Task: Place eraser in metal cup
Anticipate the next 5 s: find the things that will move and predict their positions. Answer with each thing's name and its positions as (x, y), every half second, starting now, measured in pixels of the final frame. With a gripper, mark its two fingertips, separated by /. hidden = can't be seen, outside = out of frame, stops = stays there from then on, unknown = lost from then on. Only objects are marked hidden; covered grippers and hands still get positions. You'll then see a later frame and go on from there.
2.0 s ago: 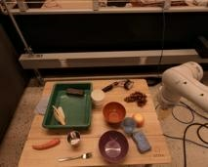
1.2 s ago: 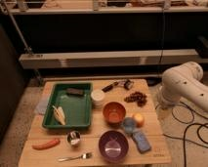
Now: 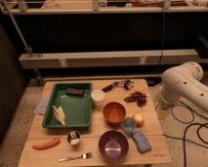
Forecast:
robot's right gripper: (159, 118)/(154, 99) (152, 111)/(146, 91) (129, 103)/(123, 83) (111, 99)/(106, 80) (111, 99)/(106, 80) (103, 93)/(98, 74) (86, 85)/(81, 68) (79, 89)/(74, 74) (76, 96)/(71, 82) (75, 100)/(72, 87) (80, 99)/(78, 86)

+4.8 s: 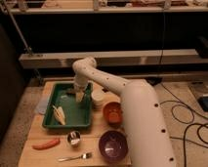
black eraser: (75, 92) (75, 92) (75, 92) (75, 92) (75, 92) (75, 93) (74, 95) (74, 95) (81, 93) (88, 97) (87, 109)
robot's right gripper: (77, 101)/(75, 88) (83, 97)/(81, 84) (83, 98)/(81, 86) (80, 98)/(78, 86) (80, 100)/(78, 87) (80, 101)/(79, 89) (78, 97)/(77, 93) (81, 93)/(80, 92) (85, 88)/(85, 87) (97, 91)/(96, 90) (90, 103)/(90, 102)

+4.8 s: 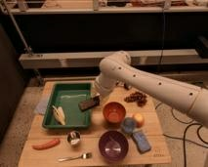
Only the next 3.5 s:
black eraser: (89, 104) (83, 116) (76, 128) (72, 135) (68, 138) (69, 139) (69, 139) (68, 135)
robot's right gripper: (96, 98)/(95, 97) (82, 110)/(81, 109) (83, 121)/(82, 119) (79, 127)/(78, 126) (75, 130)/(73, 129) (76, 132)/(74, 130) (81, 137)/(71, 124) (84, 139)/(69, 119)

